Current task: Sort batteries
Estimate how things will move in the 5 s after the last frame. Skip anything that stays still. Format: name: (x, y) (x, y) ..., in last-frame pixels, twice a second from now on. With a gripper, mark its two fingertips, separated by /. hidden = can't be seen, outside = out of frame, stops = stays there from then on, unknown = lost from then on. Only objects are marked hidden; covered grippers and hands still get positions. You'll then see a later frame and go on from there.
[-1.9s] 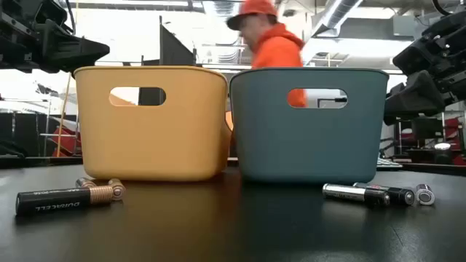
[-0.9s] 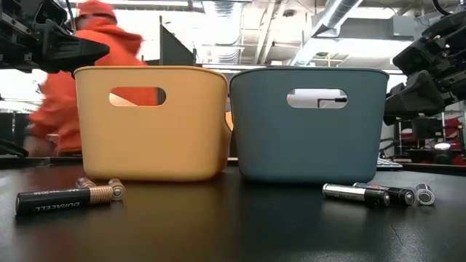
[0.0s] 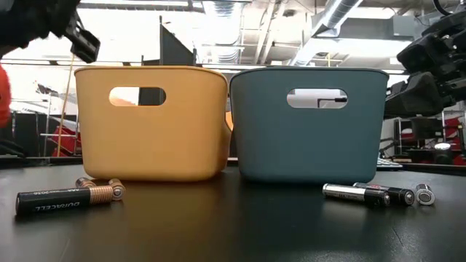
left gripper: (82, 0)/(93, 62) outside (62, 0)/(73, 20) (54, 43)/(92, 32) (44, 93)/(92, 55) (24, 156)/(47, 122) (31, 185)/(31, 165) (51, 193)/(46, 178) (67, 207)/(64, 189) (66, 209)/(64, 192) (56, 213)/(58, 199)
right gripper: (368, 109)/(382, 121) (373, 74)/(386, 100) (361, 34)/(379, 76) (358, 26)/(377, 70) stops

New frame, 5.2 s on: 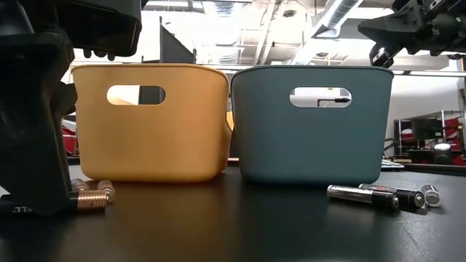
black and copper Duracell battery: (52, 202) (49, 203) (47, 203) (44, 203) (22, 205) (41, 170) hidden hidden hidden hidden hidden
left gripper: (49, 215)/(55, 202) (47, 216)/(52, 204) (45, 217)/(51, 205) (42, 217)/(48, 206) (18, 219)/(28, 207) (38, 181)/(47, 172) (115, 67)/(124, 64) (162, 33)/(169, 30) (118, 43)/(141, 48) (34, 33)/(86, 52) (24, 120)/(76, 118)

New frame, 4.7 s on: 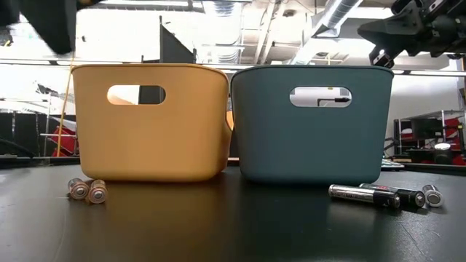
black and copper Duracell battery: (79, 188) (79, 188) (79, 188) (70, 190) (61, 191) (42, 193) (7, 197) hidden hidden hidden hidden
left gripper: (0, 29)/(64, 54) (39, 180)/(84, 162) (49, 186)/(92, 170) (48, 192)/(80, 177) (46, 197)/(69, 185) (42, 191)/(57, 183) (33, 160)/(49, 157) outside (0, 200)/(0, 183) (0, 208)/(0, 192) (0, 211)/(0, 198)

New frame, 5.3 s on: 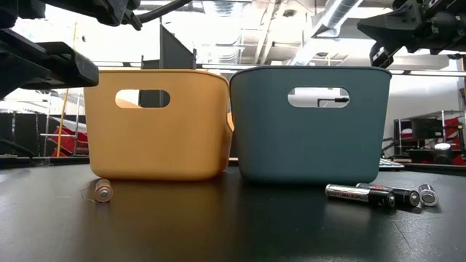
black and copper Duracell battery: (103, 191) (106, 189) (106, 189) (106, 189) (106, 189) (106, 189) (106, 189) (106, 188) (108, 186) (114, 185) (119, 183)
left gripper: (0, 211)/(0, 200) (0, 211)/(0, 200) (0, 184)/(6, 174) (55, 141)/(61, 133) (123, 93)/(128, 88) (171, 49)/(175, 46) (136, 44)/(145, 38) (107, 138)/(129, 129) (92, 194)/(120, 183) (98, 193)/(120, 184) (103, 191)/(119, 185)

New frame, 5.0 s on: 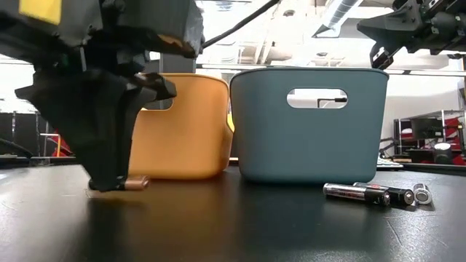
black and copper Duracell battery: (119, 183) (169, 99) (273, 186) (269, 198) (266, 214) (265, 217) (263, 215) (245, 211) (224, 131) (222, 57) (210, 14)
left gripper: (103, 191)/(119, 185) (157, 108)/(170, 102) (191, 40)/(195, 36) (243, 59)/(247, 48) (264, 243)/(260, 209) (269, 236)/(266, 217) (266, 232)/(264, 216) (246, 225)/(246, 211) (225, 140)/(230, 132) (223, 67)/(227, 60) (213, 25)/(216, 18)

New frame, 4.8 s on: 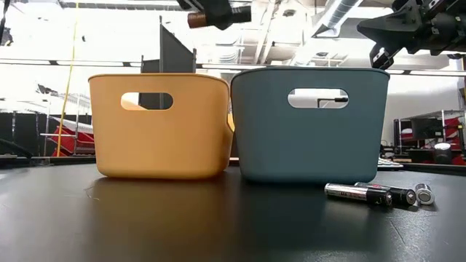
black and copper Duracell battery: (219, 17) (197, 9) (186, 55) hidden hidden hidden hidden hidden hidden hidden hidden
teal plastic basket: (309, 124) (309, 124) (309, 124) (309, 124) (309, 124) (309, 124) (307, 125) (302, 129) stops
left gripper: (221, 29)/(224, 22) (199, 19)/(202, 13) (186, 59)/(192, 56) outside outside outside outside outside outside outside outside
right gripper: (357, 28)/(377, 71) (357, 28)/(377, 71) (357, 28)/(377, 71) (364, 14)/(379, 47) (371, 1)/(381, 23) (437, 0)/(408, 7) (458, 107)/(413, 112) (462, 131)/(402, 132) (463, 146)/(414, 144) (462, 199)/(409, 188) (448, 202)/(416, 194)

